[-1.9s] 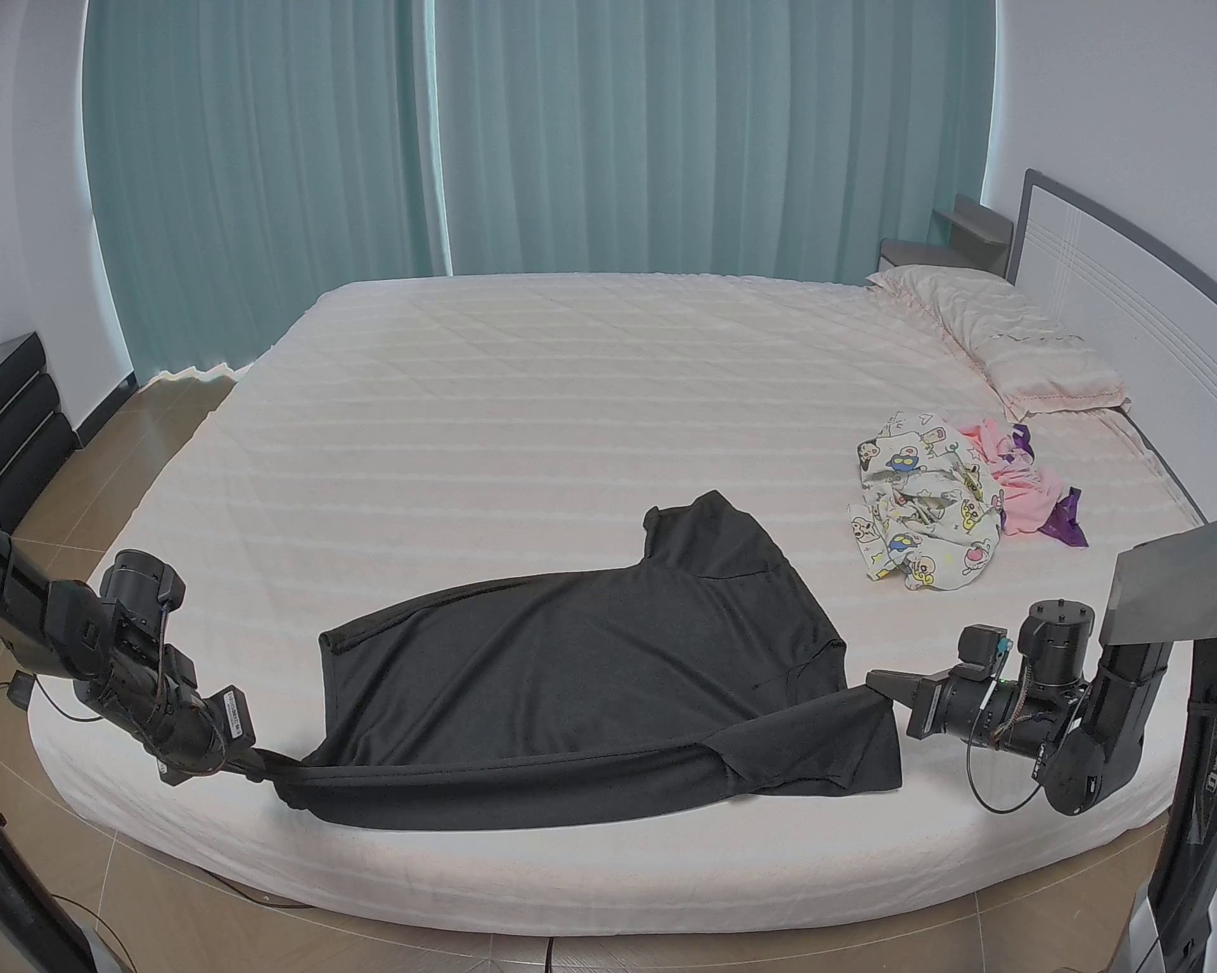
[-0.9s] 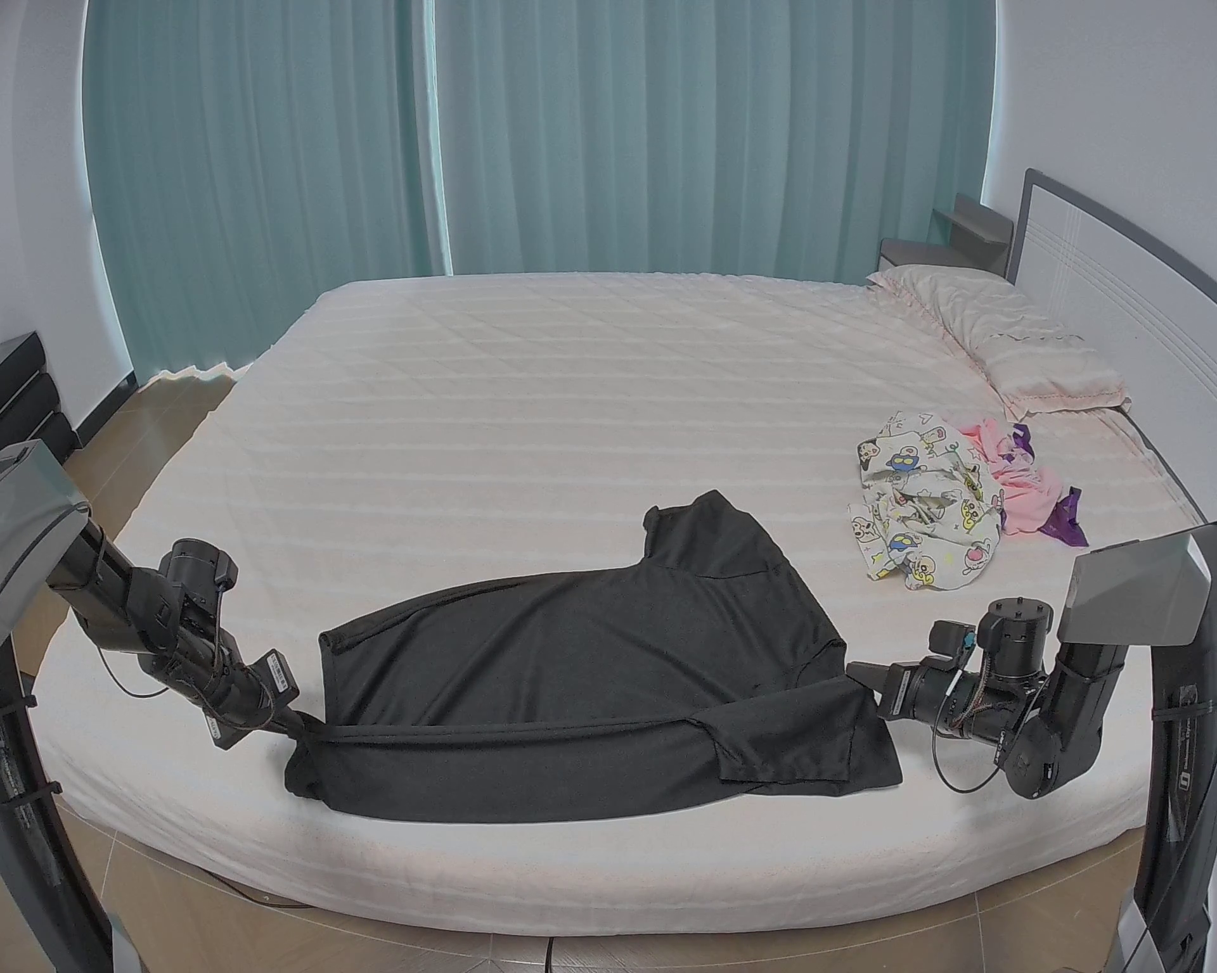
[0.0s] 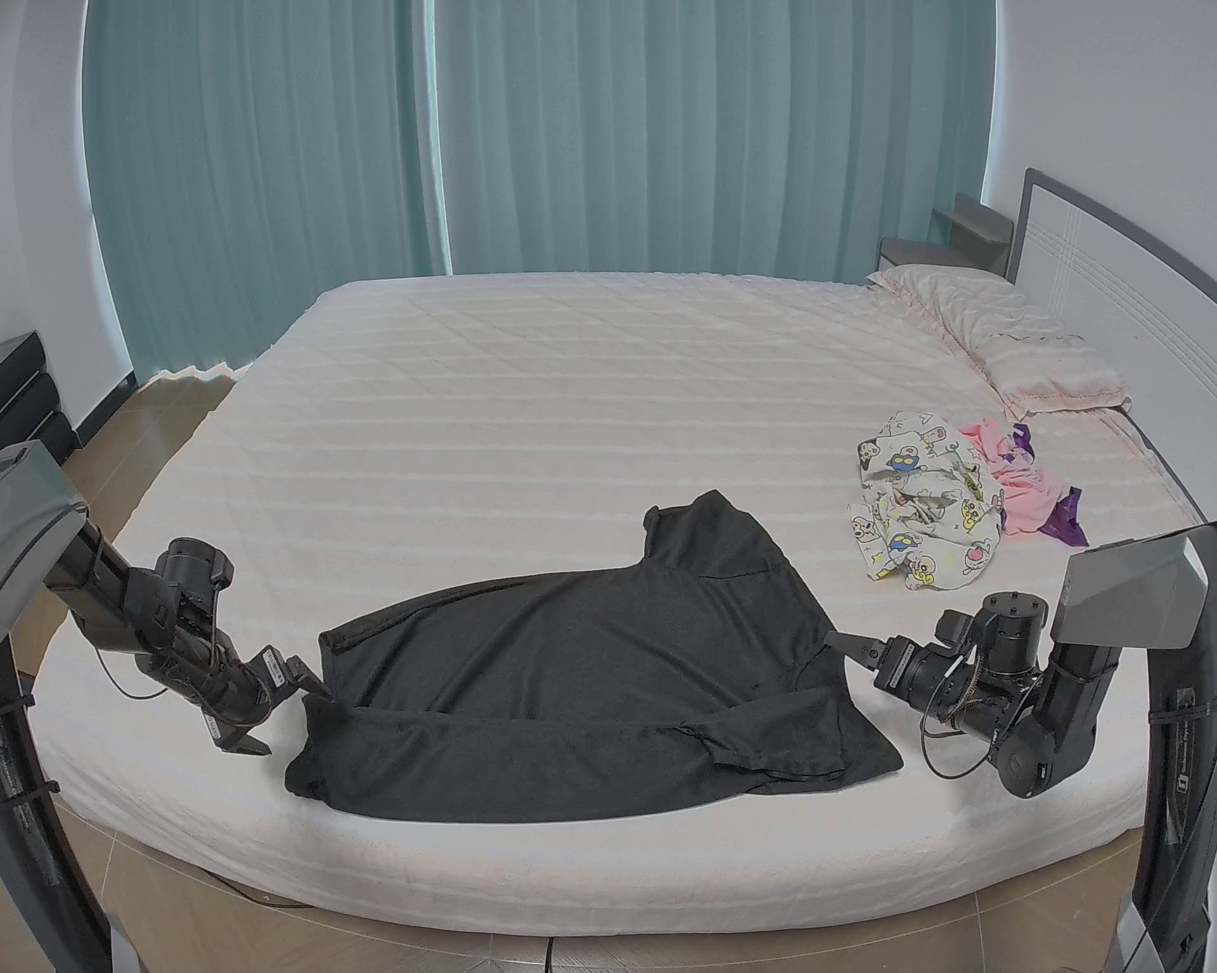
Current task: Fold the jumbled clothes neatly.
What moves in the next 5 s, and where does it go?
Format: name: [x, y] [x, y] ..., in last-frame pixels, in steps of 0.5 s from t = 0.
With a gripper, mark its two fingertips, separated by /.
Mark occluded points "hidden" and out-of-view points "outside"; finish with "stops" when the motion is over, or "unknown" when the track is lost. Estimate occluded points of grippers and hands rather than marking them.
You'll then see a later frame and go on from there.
black T-shirt: [605, 682] [605, 684] [607, 718] [610, 724] [634, 736] [635, 764] [635, 772] [635, 773] [635, 773] [629, 772] [617, 769]
robot's left gripper: [269, 749]/[328, 699] [253, 762]/[302, 699] [249, 761]/[294, 695] [246, 756]/[287, 687] [245, 757]/[285, 687] [251, 743]/[288, 671] [293, 739]/[340, 676] [312, 751]/[364, 695] [329, 737]/[368, 698] [324, 694]/[327, 690] [296, 655]/[298, 651]
robot's right gripper: [831, 636]/[877, 661] [840, 636]/[876, 682] [844, 644]/[878, 690] [844, 647]/[878, 694] [843, 648]/[878, 694] [843, 648]/[878, 694] [840, 648]/[875, 694] [840, 647]/[875, 693] [840, 647]/[875, 693] [840, 639]/[876, 683] [807, 583]/[852, 622]

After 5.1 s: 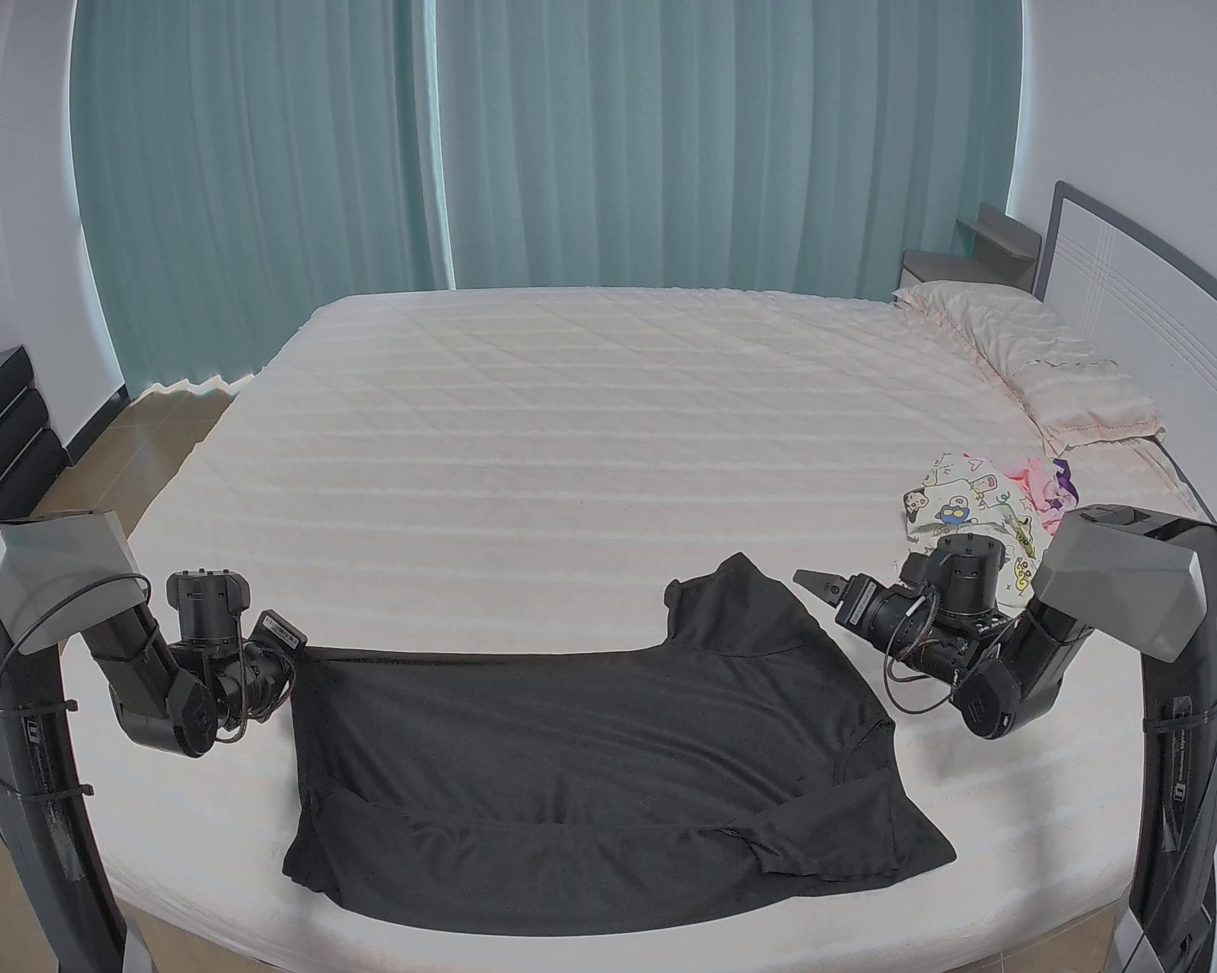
black T-shirt: [614, 768] [614, 768] [614, 768] [614, 766] [610, 756] [612, 754] [611, 760] [610, 776] [610, 802] [610, 812] [610, 813]
robot's left gripper: [294, 653]/[297, 649] [300, 653]/[302, 649] [302, 655]/[304, 651] [301, 655]/[303, 651] [290, 634]/[293, 630] [284, 629]/[286, 625] [278, 646]/[281, 643] [270, 671]/[273, 668] [282, 741]/[285, 738] [297, 794]/[301, 792] [276, 826]/[337, 792]
robot's right gripper: [799, 575]/[849, 607] [768, 575]/[827, 591] [754, 585]/[806, 596] [786, 590]/[789, 591] [801, 563]/[804, 565] [809, 558]/[812, 559] [821, 573]/[824, 574] [841, 599]/[844, 600] [855, 659]/[858, 660] [860, 729]/[863, 729] [835, 744]/[890, 746]

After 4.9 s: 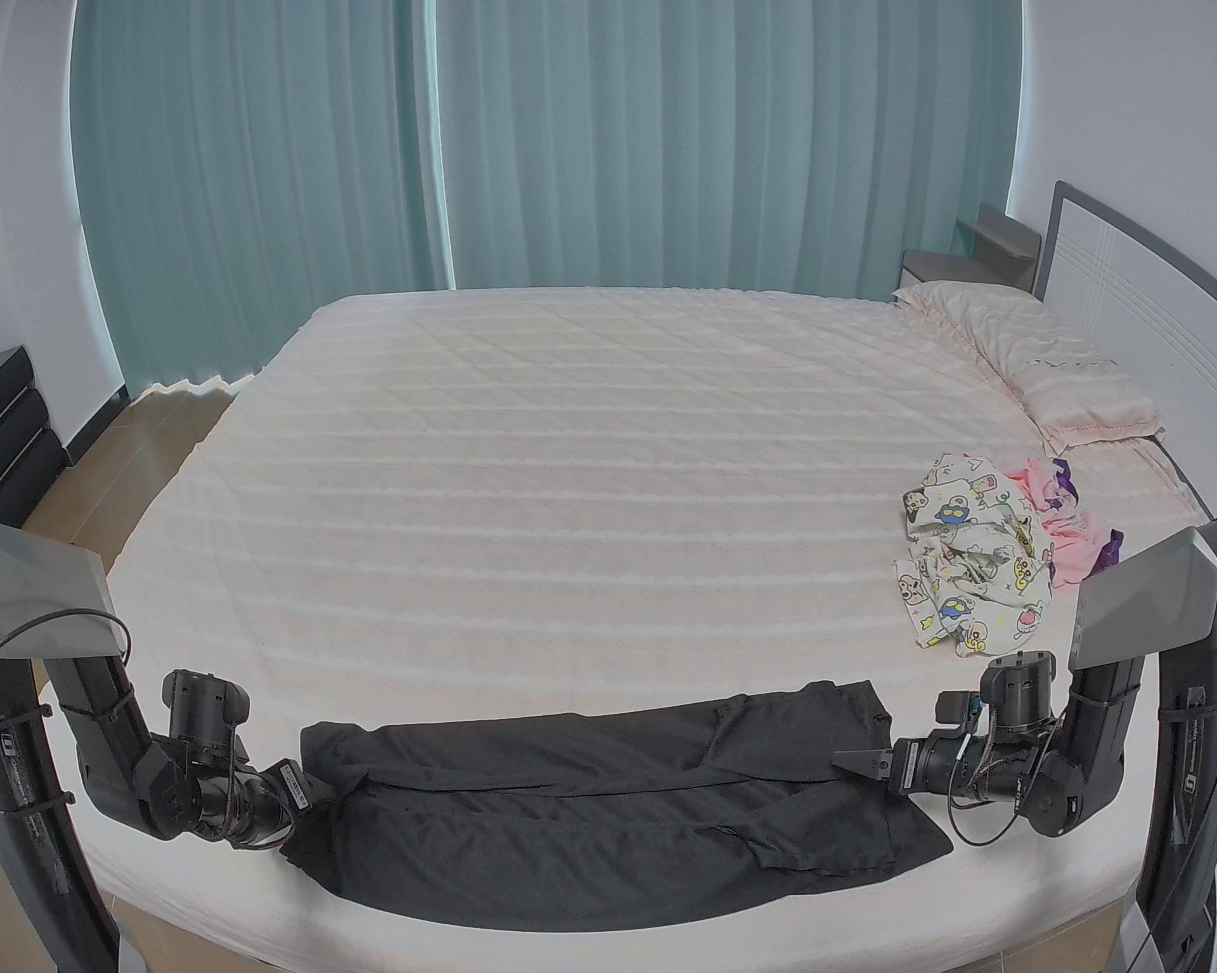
robot's left gripper: [284, 820]/[329, 795] [279, 806]/[325, 748] [281, 778]/[308, 705] [279, 781]/[307, 708] [278, 782]/[306, 710] [278, 748]/[310, 679] [294, 751]/[343, 699] [316, 722]/[323, 715] [304, 695]/[307, 692] [287, 700]/[317, 668] [274, 756]/[317, 701]
robot's right gripper: [838, 754]/[885, 752] [839, 726]/[889, 747] [830, 724]/[873, 749] [859, 738]/[862, 739] [865, 746]/[886, 758] [860, 730]/[908, 761] stops

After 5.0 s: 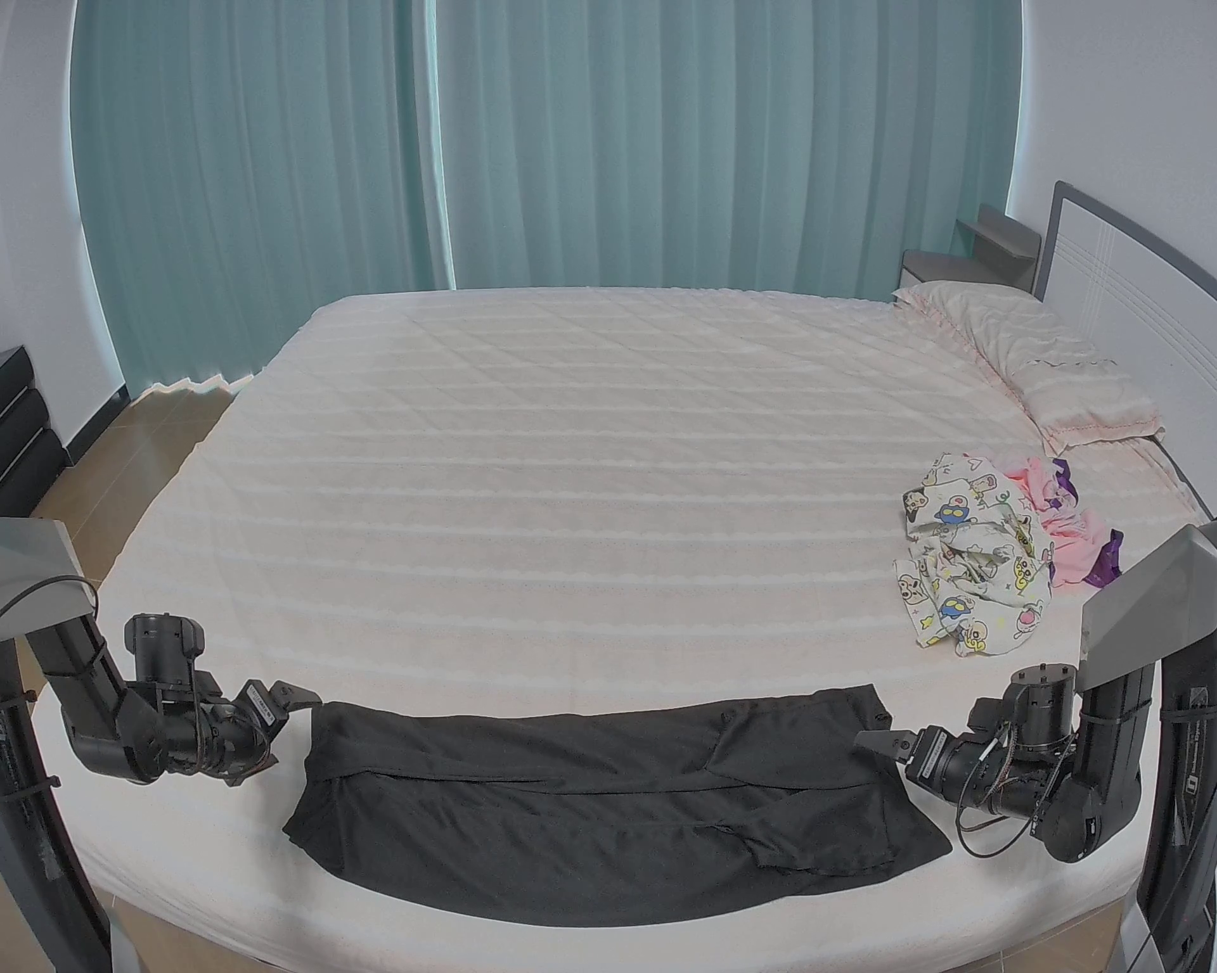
black T-shirt: [610, 808] [610, 763] [610, 729] stops
robot's left gripper: [274, 756]/[317, 701] [271, 800]/[317, 748] [282, 756]/[332, 706] [309, 764]/[333, 745] [305, 788]/[308, 786] [294, 806]/[298, 804] [262, 820]/[321, 791] [261, 738]/[316, 690] [292, 723]/[343, 674] [328, 714]/[335, 709] [321, 701]/[324, 698]

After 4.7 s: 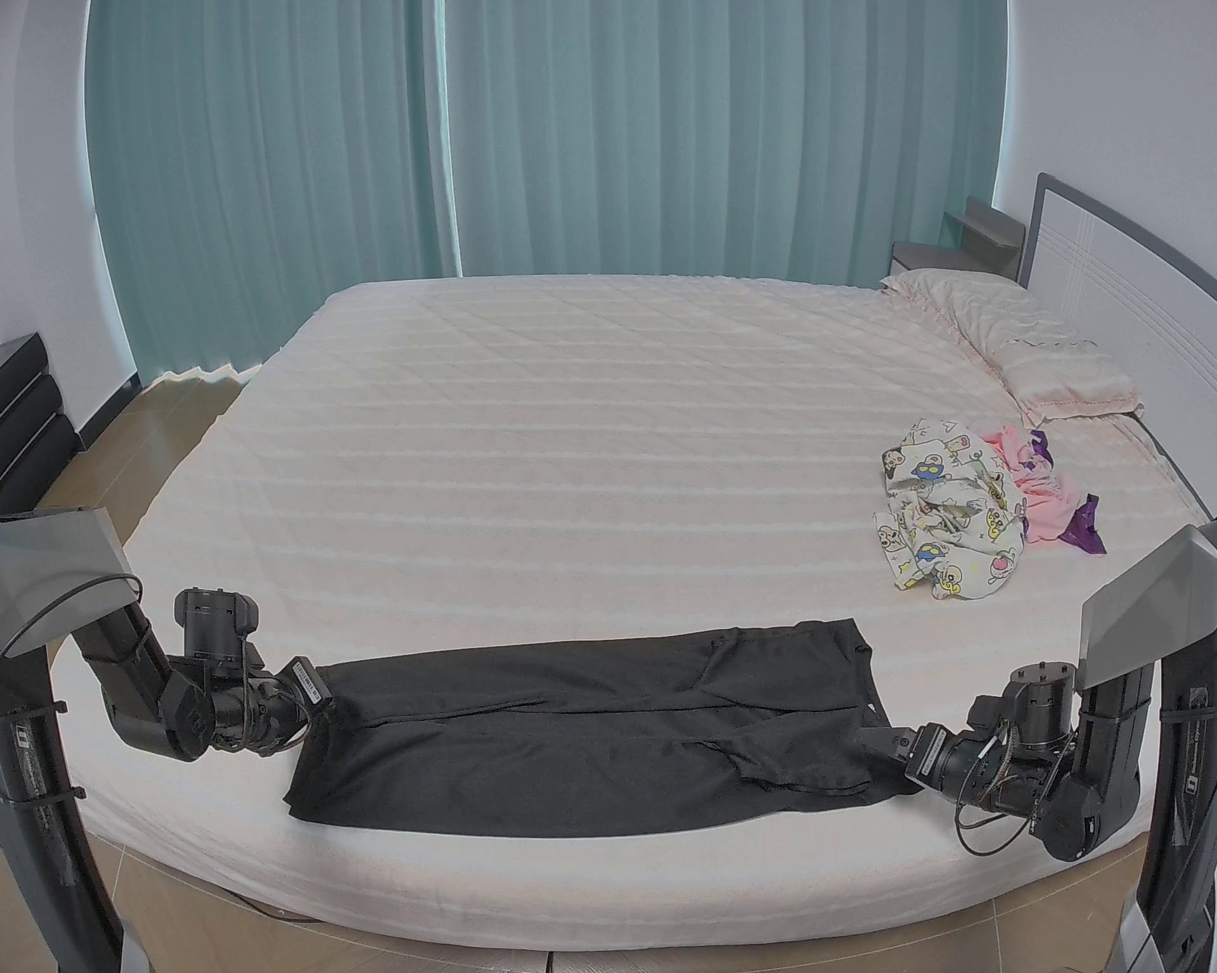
robot's left gripper: [327, 706]/[330, 703] [321, 701]/[325, 698] [296, 732]/[349, 682] [311, 720]/[352, 681] [323, 677]/[325, 674] [311, 654]/[313, 651] [308, 651]/[311, 648] [308, 651]/[311, 648] [307, 648]/[309, 645] [301, 623]/[304, 620] [278, 576]/[280, 572]
robot's right gripper: [860, 733]/[908, 763] [861, 730]/[908, 763] [861, 730]/[908, 763] [861, 730]/[908, 762] [864, 664]/[904, 713] [832, 651]/[876, 698] [821, 640]/[870, 683] [812, 656]/[865, 693] [839, 660]/[842, 662] [842, 629]/[845, 631] [840, 597]/[843, 599]

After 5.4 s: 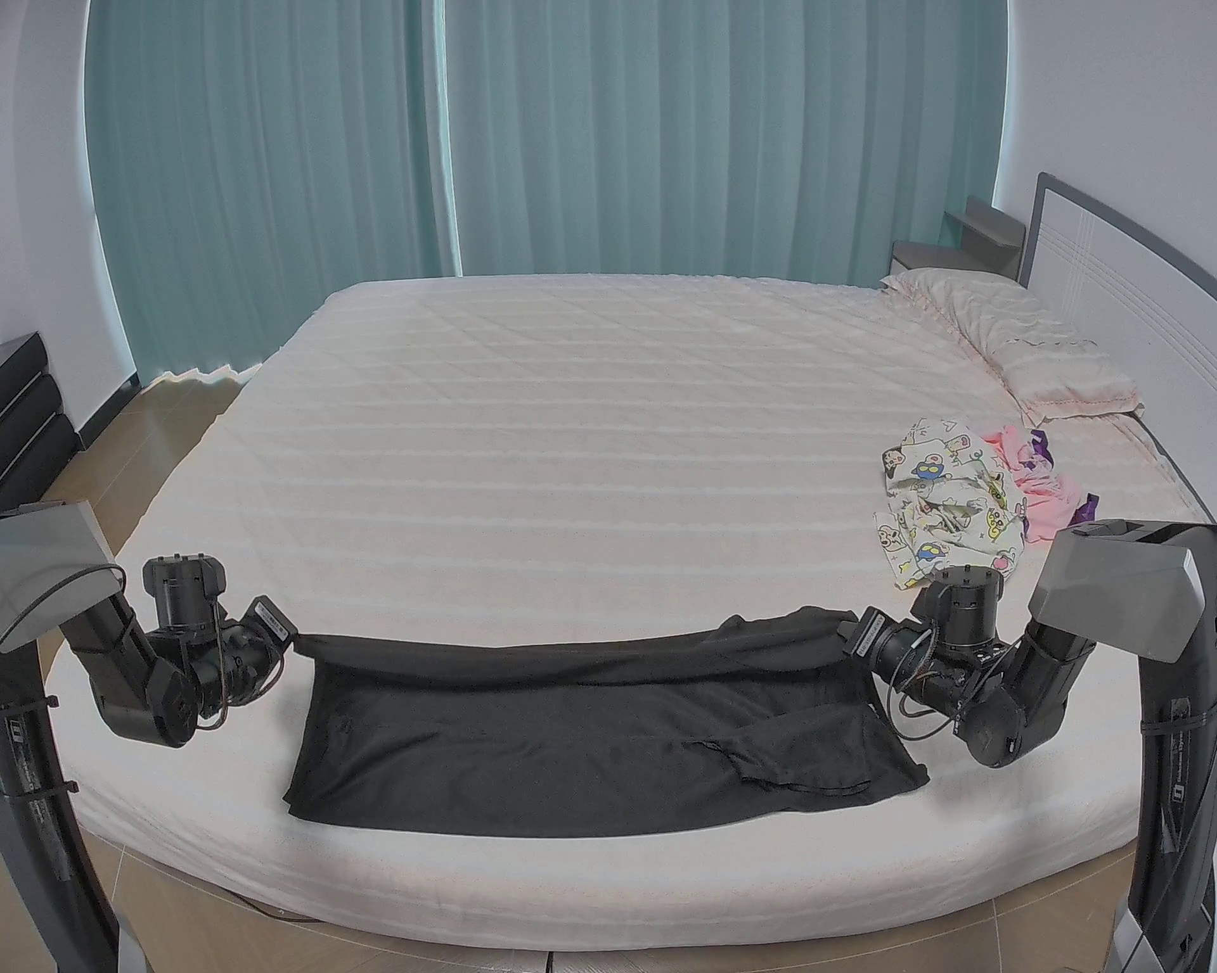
black T-shirt: [599, 728] [601, 731] [603, 735] [605, 737] [605, 737] [605, 737] [605, 737] [605, 737] [605, 732] [605, 703] [603, 690]
robot's left gripper: [289, 635]/[291, 631] [297, 702]/[300, 700] [302, 739]/[306, 737] [277, 758]/[326, 711] [277, 744]/[314, 687] stops
robot's right gripper: [844, 625]/[847, 627] [852, 669]/[855, 670] [850, 694]/[857, 696] [851, 638]/[907, 665] [811, 622]/[869, 648] [790, 632]/[848, 657] [820, 663]/[824, 664] [830, 660]/[837, 662] [822, 641]/[880, 669] [838, 699]/[889, 751] [756, 689]/[812, 743]

